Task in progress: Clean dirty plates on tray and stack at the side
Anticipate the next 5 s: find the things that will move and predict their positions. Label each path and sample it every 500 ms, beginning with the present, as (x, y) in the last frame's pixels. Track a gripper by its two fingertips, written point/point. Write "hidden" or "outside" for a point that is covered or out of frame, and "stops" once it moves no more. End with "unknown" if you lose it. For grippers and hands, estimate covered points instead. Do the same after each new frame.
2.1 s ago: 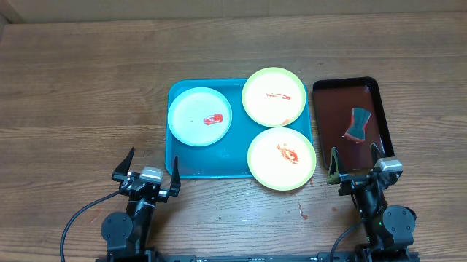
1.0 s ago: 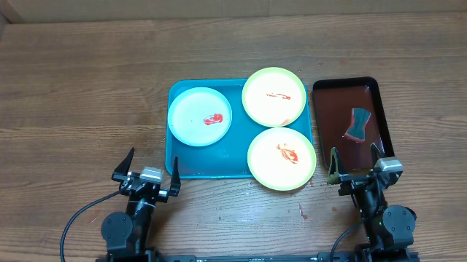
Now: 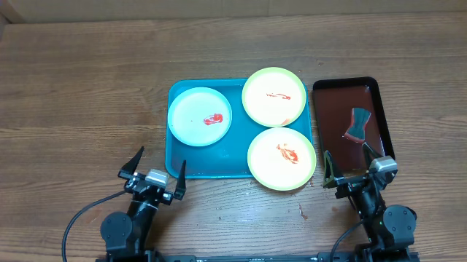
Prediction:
light blue plate: (200, 116) (200, 116) (200, 116) (200, 116) (200, 116) (200, 116) (200, 116) (200, 116) (200, 116) (209, 121) (209, 121)
robot's left gripper: (145, 148)/(183, 161) (141, 122)/(180, 136) (154, 107)/(185, 112) (154, 123)/(173, 115) (166, 130)/(184, 124) (171, 131)/(184, 126) (175, 135)/(186, 131) (170, 137)/(182, 132) (173, 139)/(183, 136) (180, 133)/(181, 133) (182, 132)/(182, 132)
robot's right gripper: (324, 152)/(361, 145) (327, 126)/(367, 118) (312, 104)/(347, 102) (305, 108)/(333, 109) (337, 100)/(361, 109) (339, 102)/(364, 111) (339, 103)/(364, 112) (339, 104)/(364, 113) (339, 106)/(364, 116) (341, 108)/(365, 117) (351, 105)/(372, 111)

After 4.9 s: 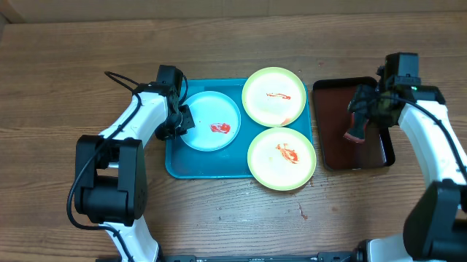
light blue plate: (209, 121) (212, 122) (213, 122) (214, 122) stops
pink and green sponge: (358, 124) (358, 124) (357, 128) (356, 118) (327, 101) (258, 98) (233, 124) (233, 124) (218, 126) (229, 129) (217, 118)
robot's left gripper: (181, 133)/(181, 133) (184, 131)/(184, 131) (185, 131)/(185, 131) (185, 131)/(185, 131) stops
robot's right gripper: (350, 105)/(372, 113) (348, 121)/(363, 125) (358, 126)/(358, 127) (352, 108)/(352, 108) (344, 99)/(344, 99) (252, 96)/(252, 96) (232, 121)/(232, 121) (228, 122)/(228, 122) (211, 126)/(211, 126) (234, 125)/(234, 125) (212, 116)/(212, 116)

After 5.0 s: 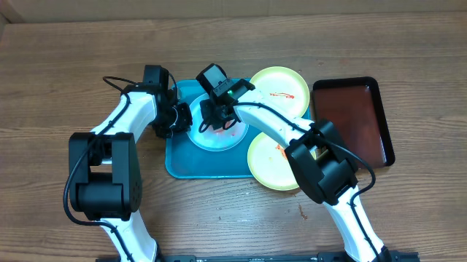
pink and green sponge: (217, 118) (222, 131) (229, 122) (228, 125) (221, 128) (203, 129) (214, 112) (222, 121) (203, 127) (195, 116) (214, 113)
robot's right gripper: (212, 116)/(212, 116) (220, 132)/(220, 132) (227, 120)/(227, 120) (235, 114)/(235, 114) (211, 133)/(211, 133) (197, 123)/(197, 123) (222, 104)/(222, 104) (232, 121)/(232, 121) (196, 132)/(196, 132) (194, 107)/(194, 107) (230, 104)/(230, 104)

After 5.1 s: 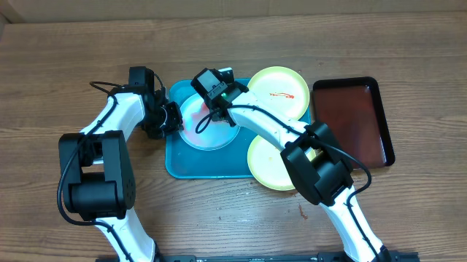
light blue plate: (209, 121) (204, 120) (201, 115) (194, 106) (185, 97) (184, 88) (187, 87) (188, 94) (160, 106) (110, 118) (112, 129)
pink and green sponge: (217, 113) (227, 105) (265, 89) (296, 81) (299, 83) (300, 85) stops
robot's left gripper: (180, 129)/(180, 129) (177, 131)/(177, 131) (168, 114)/(168, 114) (158, 117)/(158, 117) (155, 106)/(155, 106) (163, 98)/(163, 98) (161, 97)/(161, 97) (173, 106)/(173, 106) (130, 118)/(131, 117) (79, 138)/(79, 138) (90, 154)/(91, 154)
robot's right gripper: (233, 106)/(233, 106) (214, 104)/(214, 104) (279, 81)/(279, 81) (293, 79)/(293, 79) (298, 81)/(298, 81) (299, 82)/(299, 82) stops

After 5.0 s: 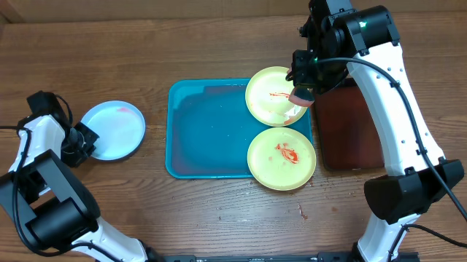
yellow plate: (278, 97) (278, 97) (278, 97) (275, 98) (262, 104) (249, 110) (235, 112) (231, 111) stops
pink and green sponge: (301, 87) (301, 87) (301, 87) (299, 86) (294, 86) (289, 85) (260, 89) (224, 98) (220, 102) (224, 102) (232, 102)
robot's left gripper: (90, 154)/(91, 154) (83, 149)/(96, 139) (176, 98)/(196, 95) (236, 101)/(252, 99) (251, 97)/(252, 97) (234, 105)/(234, 105) (202, 116)/(202, 116) stops
robot's right gripper: (299, 85)/(300, 85) (299, 85)/(299, 85) (299, 84)/(299, 84) (299, 84)/(299, 84) (299, 85)/(300, 85) (297, 84)/(297, 84) (251, 91)/(251, 91) (221, 97)/(221, 97) (216, 98)/(216, 98) (228, 99)/(228, 99) (245, 99)/(245, 99)

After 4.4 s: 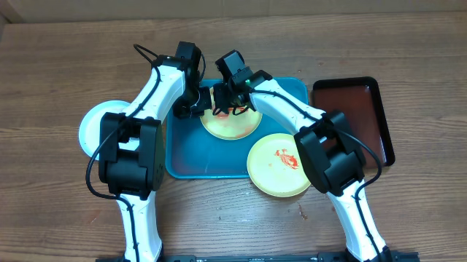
pink and green sponge: (222, 103) (231, 102) (240, 101) (240, 86) (229, 100) (218, 114) (218, 112) (220, 114) (232, 111) (239, 100) (237, 83)
robot's right gripper: (225, 99)/(225, 99) (243, 99)/(243, 99) (257, 99)/(258, 99) (248, 81)/(248, 81) (226, 93)/(226, 93) (215, 111)/(215, 111) (215, 110)/(215, 110) (221, 113)/(221, 113) (240, 110)/(240, 110) (256, 98)/(256, 98) (247, 76)/(247, 76)

